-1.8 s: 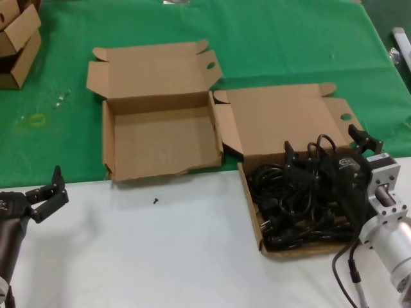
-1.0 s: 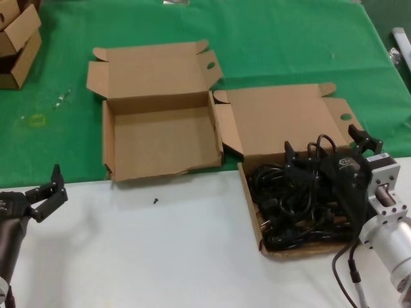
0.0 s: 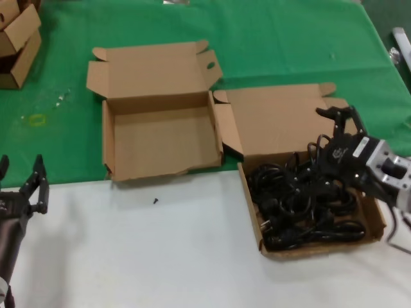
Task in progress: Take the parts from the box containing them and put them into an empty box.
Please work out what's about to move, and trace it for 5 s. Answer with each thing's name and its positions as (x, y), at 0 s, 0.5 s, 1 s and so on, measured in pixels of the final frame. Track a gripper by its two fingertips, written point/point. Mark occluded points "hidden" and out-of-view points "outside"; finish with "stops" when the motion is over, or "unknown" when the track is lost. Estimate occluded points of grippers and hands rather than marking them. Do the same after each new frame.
black bundled power cord: (303, 187) (303, 187) (303, 187) (303, 187) (303, 187) (305, 186) (309, 177) (294, 148) (242, 125) (190, 117) (165, 119)
robot's left gripper: (12, 161)/(46, 159) (24, 159)/(36, 158) (28, 158)/(32, 158) stops
robot's right gripper: (283, 167)/(319, 111) (317, 186)/(309, 121) (336, 190)/(311, 134) (327, 199)/(303, 145) (325, 202)/(306, 161) (319, 196)/(308, 172) (317, 189)/(313, 179) (307, 152)/(304, 143) (247, 131)/(244, 122) (196, 123)/(193, 114) (165, 119)/(163, 111)

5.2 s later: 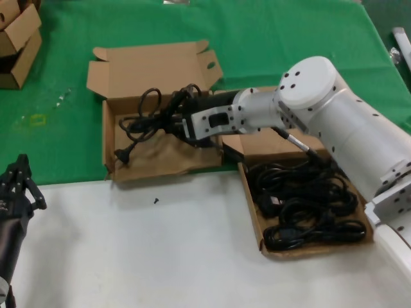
black bundled power cord: (160, 122) (165, 125) (168, 127) stops
robot's left gripper: (28, 158)/(32, 158) (28, 158)/(32, 158) (28, 158)/(32, 158) (28, 158)/(32, 158) (28, 158)/(32, 158) (23, 159)/(36, 158) (13, 161)/(45, 159) outside/(57, 163) outside/(62, 165) stops
robot's right gripper: (163, 125)/(160, 117) (171, 125)/(168, 115) (180, 125)/(175, 106) (202, 133)/(196, 88) (225, 137)/(223, 80) (219, 140)/(226, 77) (215, 139)/(239, 79) (224, 137)/(263, 85) (245, 137)/(297, 98) (277, 142)/(338, 119) (290, 144)/(352, 128)

